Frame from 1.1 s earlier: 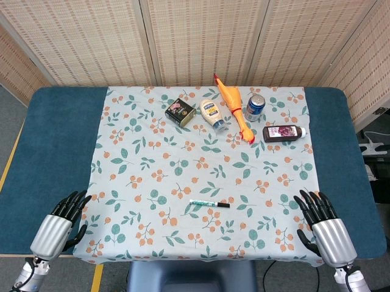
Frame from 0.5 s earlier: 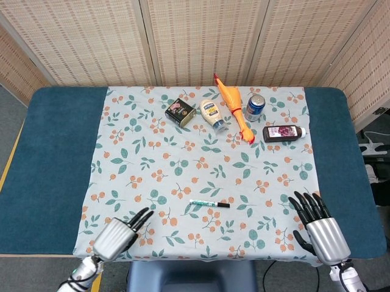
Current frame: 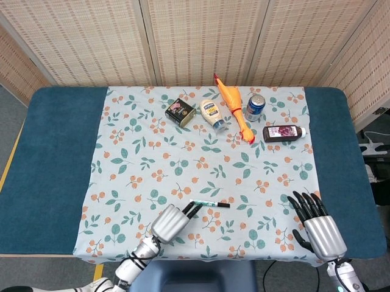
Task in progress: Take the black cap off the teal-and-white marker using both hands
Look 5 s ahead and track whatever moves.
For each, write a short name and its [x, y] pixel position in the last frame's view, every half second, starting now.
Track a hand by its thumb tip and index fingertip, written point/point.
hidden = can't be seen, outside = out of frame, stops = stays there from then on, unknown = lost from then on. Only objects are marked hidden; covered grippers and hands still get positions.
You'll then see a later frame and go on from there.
teal-and-white marker: [206, 203] [206, 203] [206, 203] [205, 204] [205, 205] [205, 205] [207, 206] [209, 209] [210, 214] stops
black marker cap: [224, 205] [224, 205] [224, 205] [223, 205] [222, 206] [223, 206] [226, 208] [229, 210] [231, 215] stops
left robot hand: [188, 220]/[202, 205] [199, 211]/[206, 203] [201, 207]/[207, 201] [201, 207]/[205, 202] [200, 207]/[203, 202] [200, 208]/[204, 202] [201, 209]/[205, 202] [202, 212]/[206, 205] [204, 217]/[209, 209] stops
right robot hand: [294, 230]/[288, 196] [293, 230]/[288, 196] [293, 230]/[288, 196] [293, 230]/[287, 197] [293, 230]/[287, 197] [290, 230]/[284, 197] [278, 228]/[271, 198] [246, 223]/[239, 204] [234, 221]/[229, 210] [232, 221]/[229, 213] [232, 220]/[230, 213]

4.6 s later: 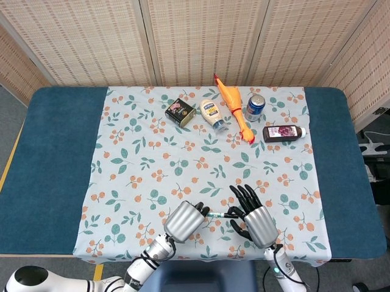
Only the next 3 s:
teal-and-white marker: [210, 214] [211, 215] [210, 214] [208, 208] [200, 202] [195, 197] [195, 195]
black marker cap: [231, 215] [231, 216] [232, 217] [241, 216] [246, 210] [240, 206] [235, 204]
left robot hand: [204, 217]/[208, 209] [205, 218]/[209, 210] [204, 217]/[209, 210] [199, 211]/[204, 203] [192, 205]/[196, 197] [190, 203]/[198, 192] [166, 216]/[178, 194]
right robot hand: [232, 221]/[229, 213] [232, 219]/[230, 213] [233, 219]/[231, 214] [242, 219]/[241, 212] [247, 213]/[246, 206] [250, 212]/[245, 195] [279, 221]/[273, 192]

